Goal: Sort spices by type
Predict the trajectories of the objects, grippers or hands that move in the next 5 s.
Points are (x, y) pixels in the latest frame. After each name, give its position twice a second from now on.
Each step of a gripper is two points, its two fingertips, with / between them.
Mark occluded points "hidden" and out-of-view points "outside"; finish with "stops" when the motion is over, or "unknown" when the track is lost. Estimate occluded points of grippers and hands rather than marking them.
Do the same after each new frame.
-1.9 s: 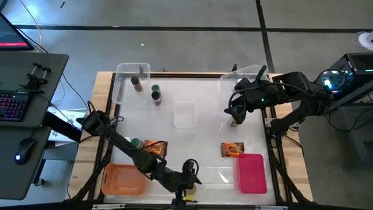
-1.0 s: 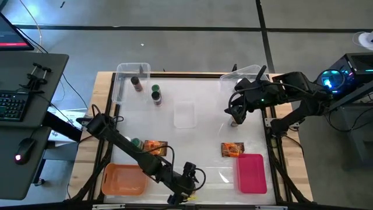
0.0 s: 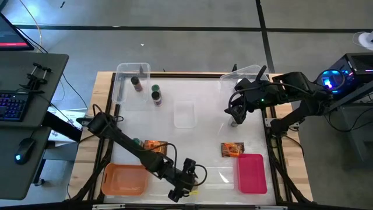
tan-lidded spice jar: (190, 187) (190, 187) (187, 182) (160, 192) (138, 197) (128, 189) (122, 182) (130, 177) stops
robot's left gripper: (197, 179)/(191, 193) (199, 181)/(193, 194) (194, 178)/(189, 188) (176, 178)/(166, 191) outside (146, 173)/(140, 185) (132, 175)/(130, 186) (136, 173)/(135, 185) (136, 172)/(134, 183) (135, 170)/(131, 188) (136, 159)/(134, 177)

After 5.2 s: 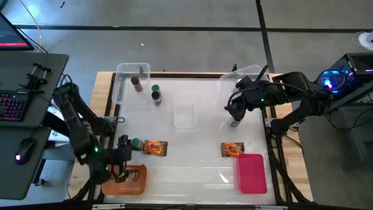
tan-lidded spice jar: (235, 120) (235, 120) (235, 120) (235, 120) (235, 120) (235, 120) (235, 120) (234, 120) (233, 121) (232, 123) (207, 128)
robot's left gripper: (141, 150)/(141, 169) (168, 133)/(166, 153) (149, 83)/(150, 98) (142, 77)/(147, 91) (125, 67)/(132, 81) (120, 66)/(125, 79) (123, 68)/(129, 81) (123, 69)/(129, 82) (124, 70)/(130, 83) (124, 69)/(130, 83) (121, 67)/(128, 80)
robot's right gripper: (225, 108)/(231, 102) (229, 124)/(238, 119) (236, 116)/(244, 113) (234, 109)/(242, 107) (228, 116)/(242, 113) (233, 113)/(248, 112) (228, 113)/(243, 111) (229, 119)/(244, 116) (223, 122)/(237, 119) (226, 122)/(235, 120) (206, 117)/(212, 111)

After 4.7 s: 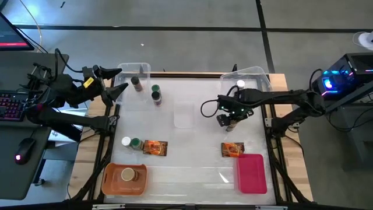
tan-lidded spice jar: (233, 124) (190, 131) (154, 158) (146, 167) (159, 148) (183, 126) (188, 130) (175, 135) (169, 138) (175, 140) (181, 142)
robot's left gripper: (123, 69)/(130, 83) (121, 67)/(128, 78) (129, 85)/(125, 102) (127, 95)/(117, 109) (139, 108)/(129, 121) (137, 145)/(130, 160) (124, 161)/(122, 164) (133, 160)/(131, 167) (147, 157)/(143, 170) (149, 157)/(145, 170) (147, 133)/(145, 147)
robot's right gripper: (226, 124)/(235, 121) (188, 127)/(192, 120) (152, 162)/(156, 154) (148, 170)/(152, 162) (158, 150)/(162, 140) (184, 131)/(191, 121) (190, 135)/(198, 127) (179, 142)/(186, 132) (166, 135)/(176, 134) (173, 120)/(183, 122) (180, 142)/(188, 136)

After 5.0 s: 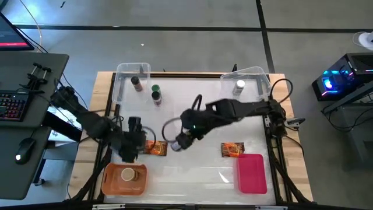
tan-lidded spice jar: (181, 142) (169, 142) (166, 143) (164, 144) (162, 144) (139, 130) (134, 145) (125, 132) (117, 123) (118, 129) (119, 162)
robot's left gripper: (147, 133)/(145, 147) (159, 132)/(157, 148) (162, 137)/(157, 153) (163, 141)/(159, 154) (157, 139)/(154, 151) (142, 130)/(141, 141) (138, 149)/(137, 159) (129, 139)/(127, 149) (124, 124)/(122, 134) (125, 127)/(123, 138) (124, 165)/(118, 176)
robot's right gripper: (180, 142)/(188, 136) (171, 147)/(178, 137) (163, 147)/(169, 136) (163, 150)/(168, 138) (161, 151)/(168, 136) (168, 135)/(177, 121) (156, 153)/(161, 139) (149, 165)/(152, 157) (148, 179)/(148, 179) (148, 187)/(148, 186) (178, 154)/(178, 154)

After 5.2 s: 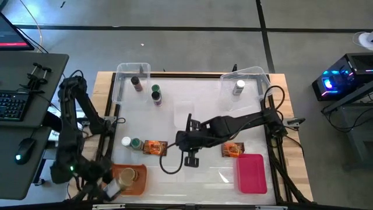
tan-lidded spice jar: (130, 174) (130, 174) (132, 173) (136, 173) (138, 173) (139, 172) (140, 172) (140, 172) (138, 173) stops
robot's left gripper: (118, 190)/(111, 199) (124, 181)/(120, 190) (112, 178)/(109, 189) (114, 173)/(110, 184) (113, 174)/(108, 186) (115, 174)/(110, 186) (118, 171)/(114, 184) (118, 172)/(114, 184) (113, 175)/(108, 190) (100, 179)/(94, 192) (122, 160)/(119, 174)
robot's right gripper: (183, 147)/(183, 146) (177, 149)/(177, 149) (173, 144)/(173, 144) (173, 144)/(173, 144) (173, 144)/(173, 144) (173, 144)/(173, 144) (173, 144)/(173, 144) (173, 145)/(173, 145) (173, 145)/(173, 145) (174, 144)/(174, 144) (183, 143)/(183, 143)

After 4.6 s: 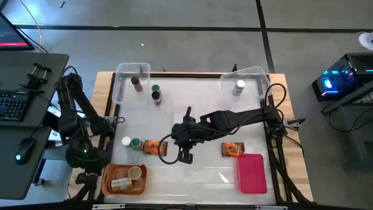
green-lidded spice bottle: (138, 144) (138, 144) (138, 144) (138, 144) (138, 144) (138, 144) (138, 144) (139, 142) (141, 138) (144, 134) (151, 128)
orange seasoning packet: (155, 148) (155, 148) (155, 148) (155, 148) (155, 148) (155, 148) (155, 148) (156, 148) (159, 148) (162, 149) (163, 149)
robot's left gripper: (100, 176)/(96, 189) (125, 153)/(123, 167) (134, 127)/(133, 143) (140, 129)/(137, 145) (143, 137)/(138, 151) (141, 137)/(136, 151) (142, 134)/(138, 148) (141, 136)/(137, 149) (140, 139)/(137, 149) (143, 138)/(140, 144) (153, 122)/(148, 126)
robot's right gripper: (175, 144)/(175, 144) (183, 142)/(183, 142) (184, 138)/(184, 138) (199, 126)/(199, 126) (211, 109)/(211, 109) (215, 104)/(215, 104) (215, 104)/(215, 104) (215, 104)/(215, 104) (214, 104)/(214, 104) stops

